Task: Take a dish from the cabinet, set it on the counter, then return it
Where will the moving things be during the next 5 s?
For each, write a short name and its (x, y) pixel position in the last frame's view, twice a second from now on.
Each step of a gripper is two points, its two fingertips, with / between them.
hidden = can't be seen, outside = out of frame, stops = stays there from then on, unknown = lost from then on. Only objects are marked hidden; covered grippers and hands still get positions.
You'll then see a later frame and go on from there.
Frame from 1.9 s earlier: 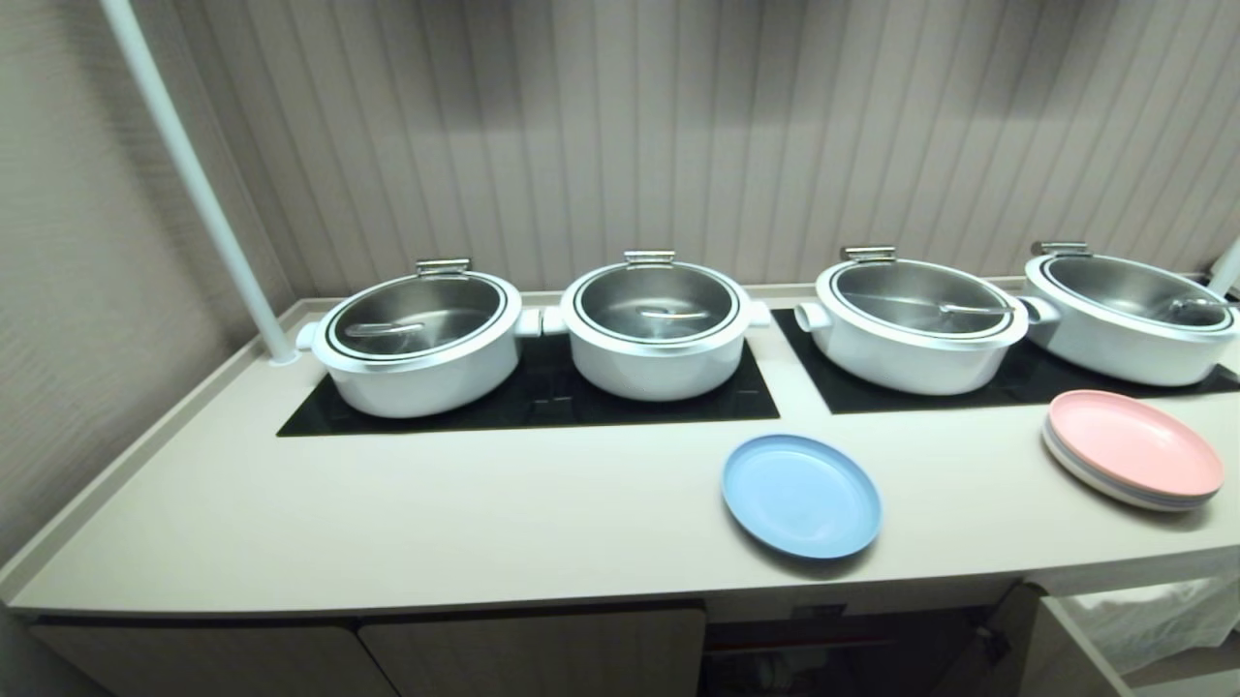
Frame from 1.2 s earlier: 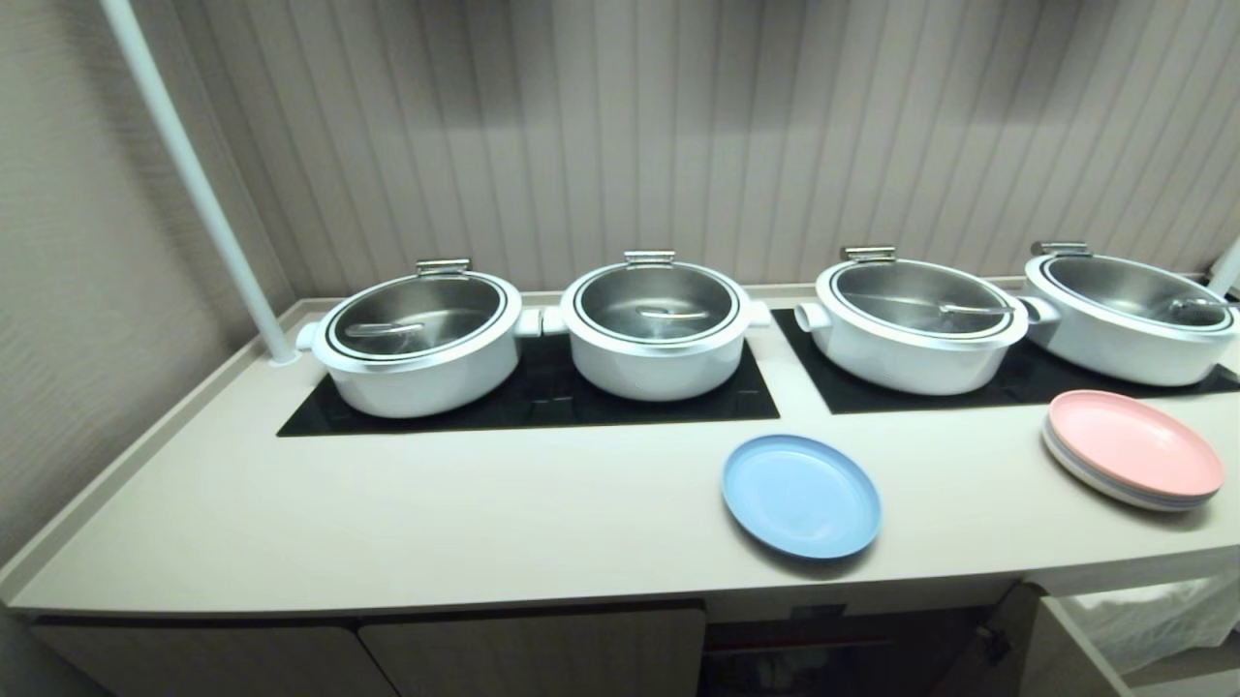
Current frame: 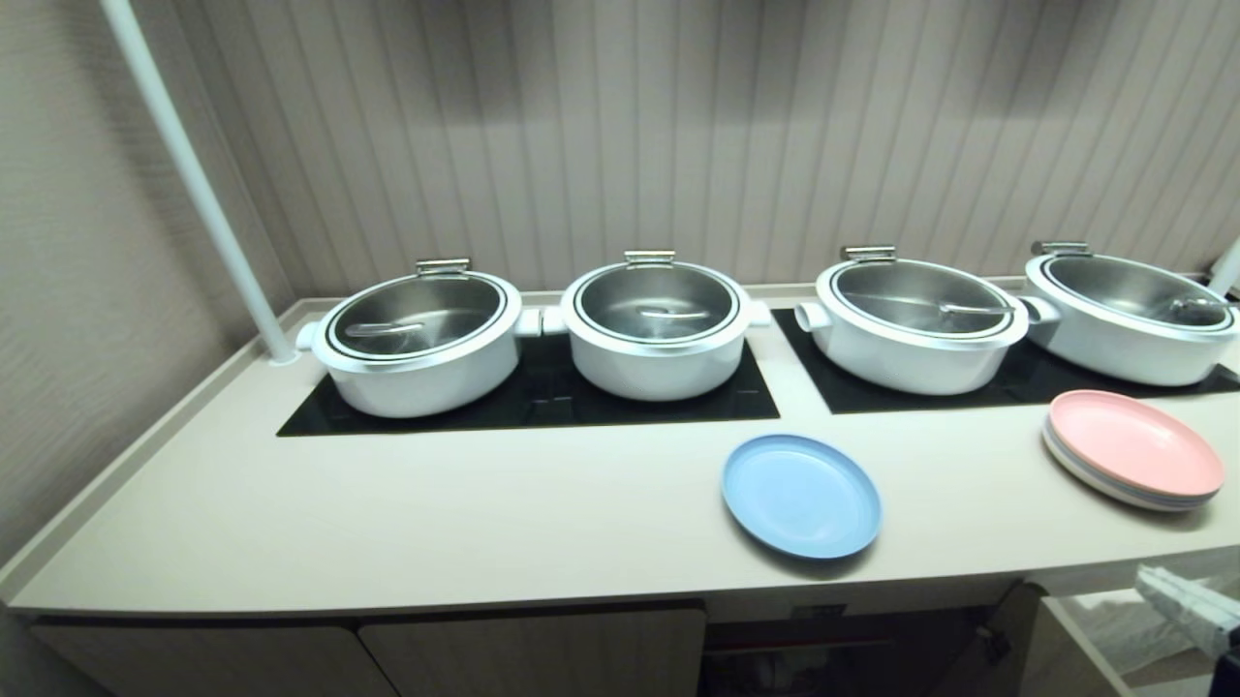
robot's right gripper: (1140, 584)/(1145, 583) (1029, 501)/(1032, 499) (954, 460)/(957, 459) (922, 451)/(925, 450) (914, 461)/(916, 460) (891, 458)/(893, 457) (889, 460)/(891, 459) (901, 471)/(904, 470) (881, 481)/(916, 470) (856, 480)/(911, 466) (838, 483)/(901, 469)

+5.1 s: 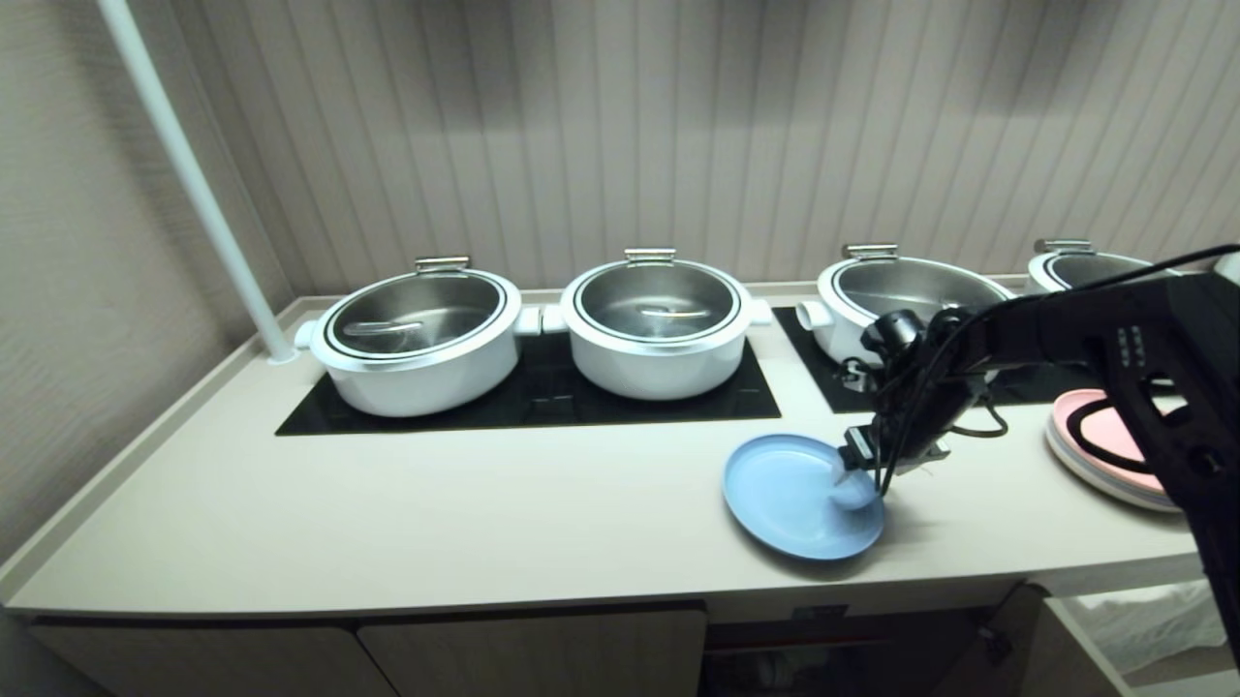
robot's right gripper: (837, 483)/(901, 470) (826, 482)/(893, 473) (821, 480)/(889, 474) (819, 485)/(888, 478) (831, 483)/(875, 479) (849, 479)/(857, 478) (850, 479)/(857, 478) (852, 475)/(858, 475) (856, 470)/(861, 470) (867, 469)/(871, 469) (879, 472)/(884, 473)

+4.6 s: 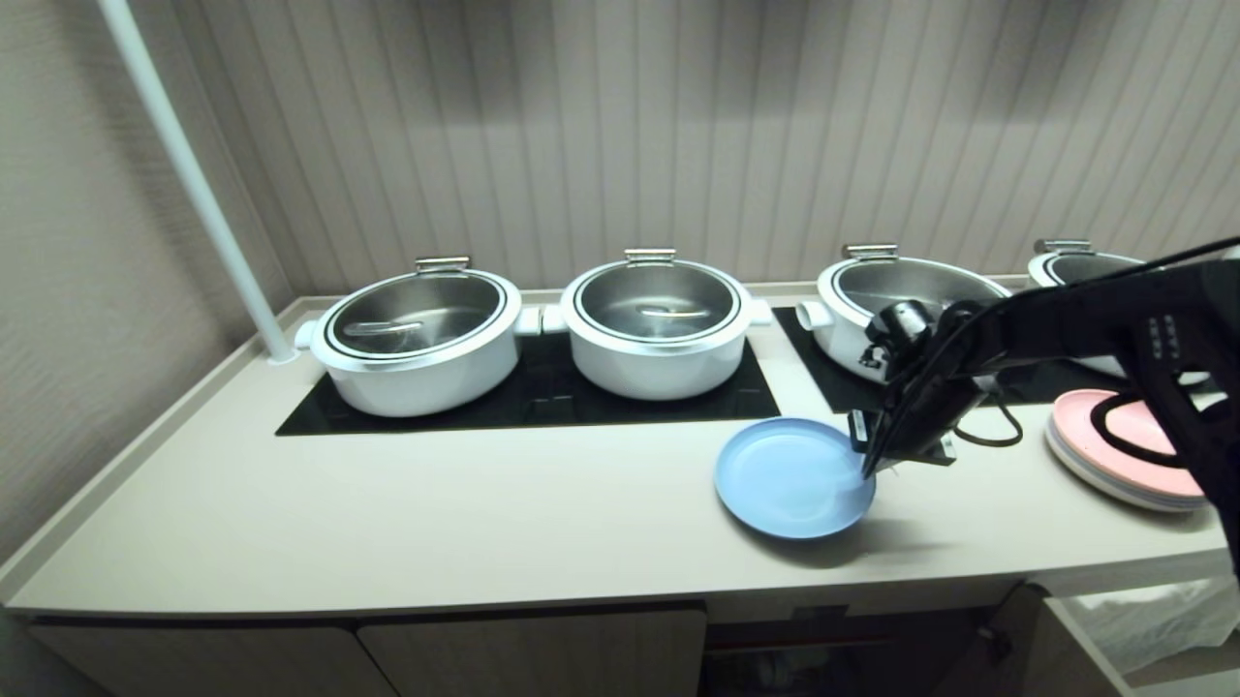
blue plate: (794, 478) (802, 479) (810, 483) (824, 501) (854, 527) (893, 574) (924, 624) (940, 666) (943, 689) stops
robot's right gripper: (870, 469)/(874, 470) (881, 472)/(885, 473) (891, 487)/(896, 489) (908, 501)/(913, 503) (949, 529)/(955, 531) (1002, 575)/(1008, 577) (1047, 645)/(1054, 648) outside outside outside outside

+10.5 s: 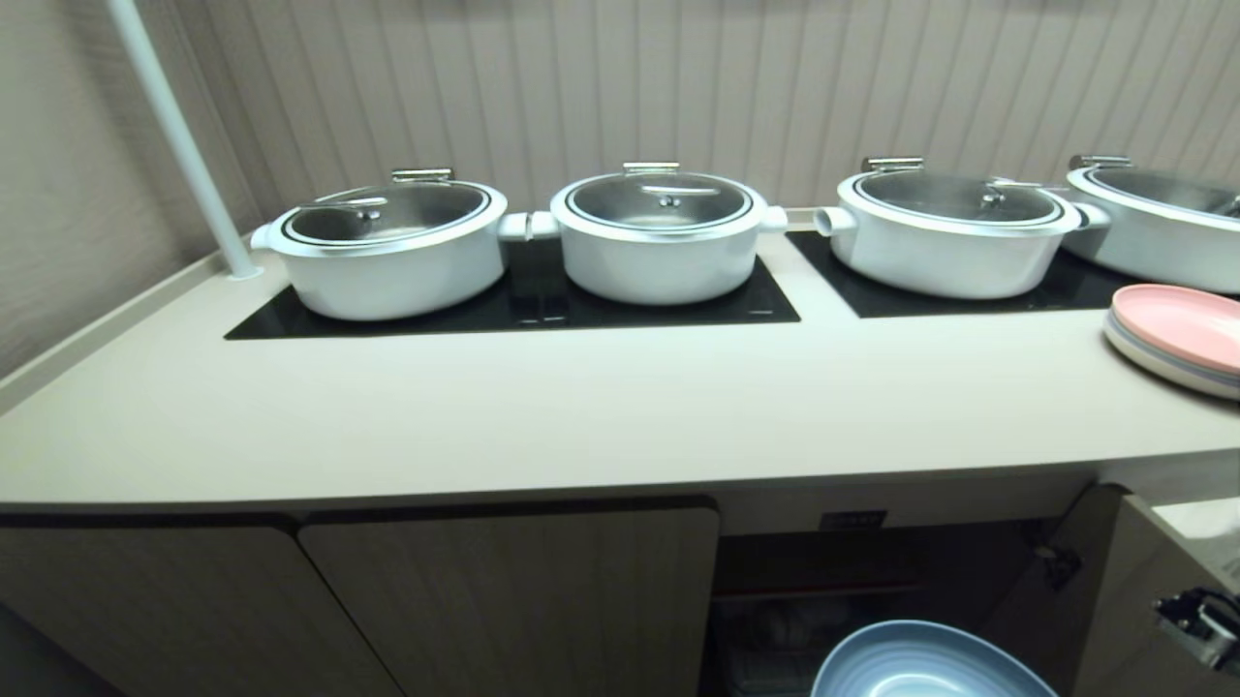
blue plate: (936, 691) (934, 693) (933, 693) (932, 694) (932, 695) (932, 694) (932, 693) (937, 690) (942, 685) (948, 672) (953, 652)

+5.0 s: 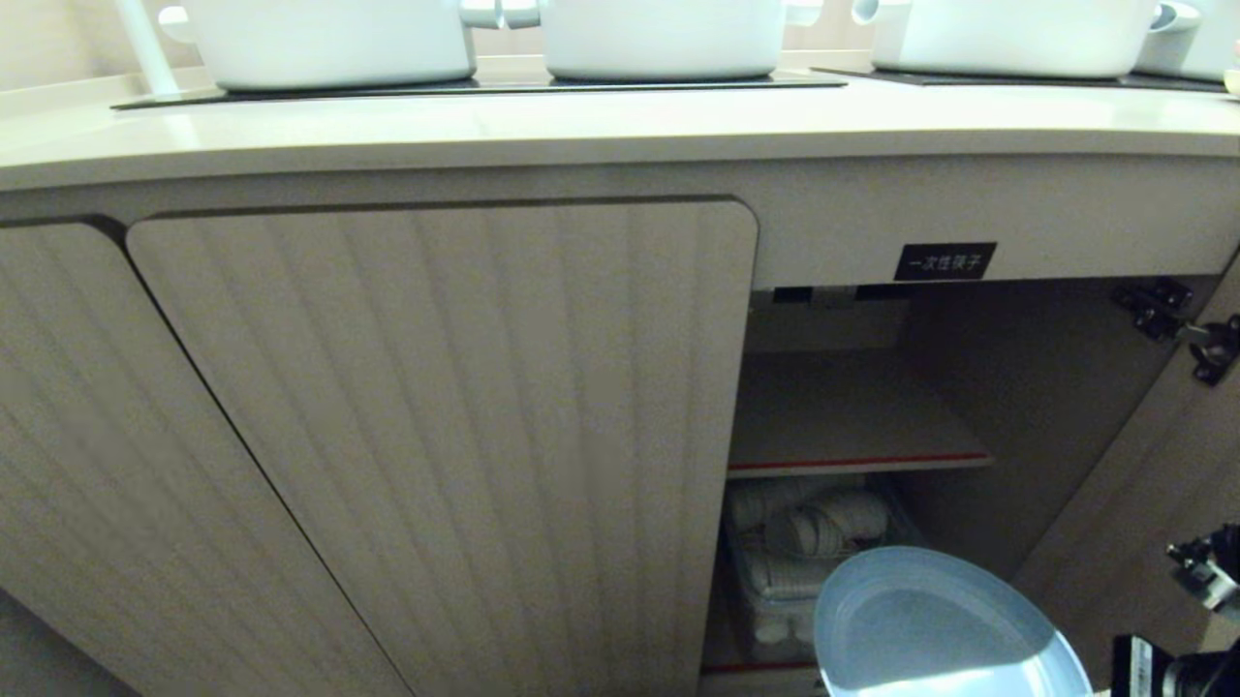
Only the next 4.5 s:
blue plate: (953, 652) (938, 620) (918, 596) (900, 566) (885, 549) (871, 527) (860, 504) (854, 486) (844, 470) (835, 454)
robot's right gripper: outside (1058, 664)/(1065, 669) (1029, 636)/(1035, 640) (1004, 607)/(1010, 611) (983, 589)/(988, 593) (961, 564)/(966, 568) (945, 541)/(949, 545) (937, 522)/(941, 525) (925, 505)/(930, 508) (914, 489)/(918, 492)

